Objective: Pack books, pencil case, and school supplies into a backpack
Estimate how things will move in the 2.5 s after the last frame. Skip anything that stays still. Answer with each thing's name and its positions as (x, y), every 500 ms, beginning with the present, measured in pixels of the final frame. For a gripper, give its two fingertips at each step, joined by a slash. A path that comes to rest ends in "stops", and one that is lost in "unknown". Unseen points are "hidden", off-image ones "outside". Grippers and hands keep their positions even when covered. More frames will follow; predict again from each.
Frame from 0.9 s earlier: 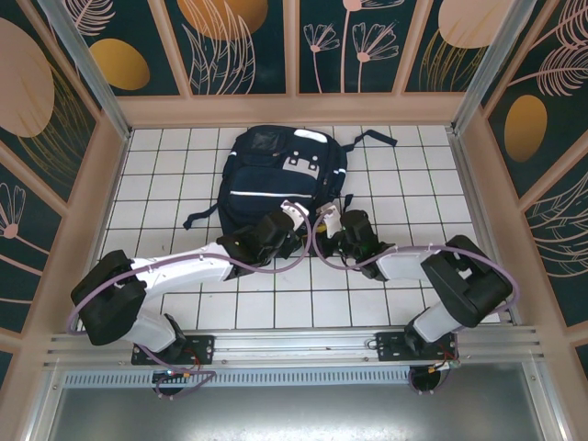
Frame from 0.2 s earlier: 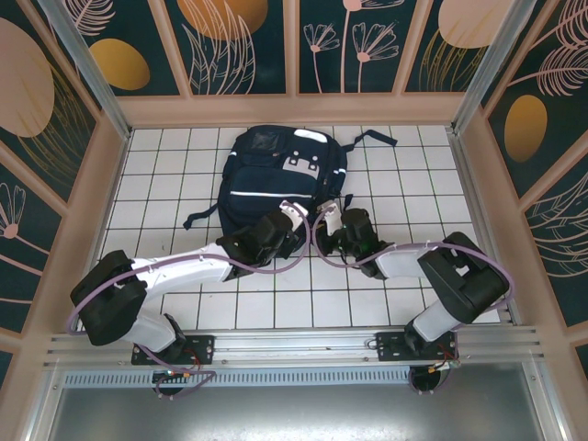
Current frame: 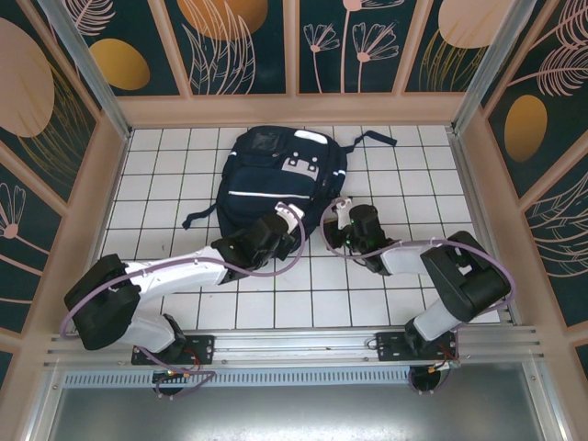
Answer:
left gripper: (293, 235)/(298, 241) (279, 234)/(283, 240) (279, 232)/(284, 237) (293, 209)/(318, 224) (244, 188)/(283, 192) (161, 202)/(203, 183)
right gripper: (326, 222)/(331, 218) (325, 207)/(329, 203) (332, 198)/(336, 193) (344, 188)/(349, 184) (365, 185)/(389, 182) (383, 192)/(424, 197)

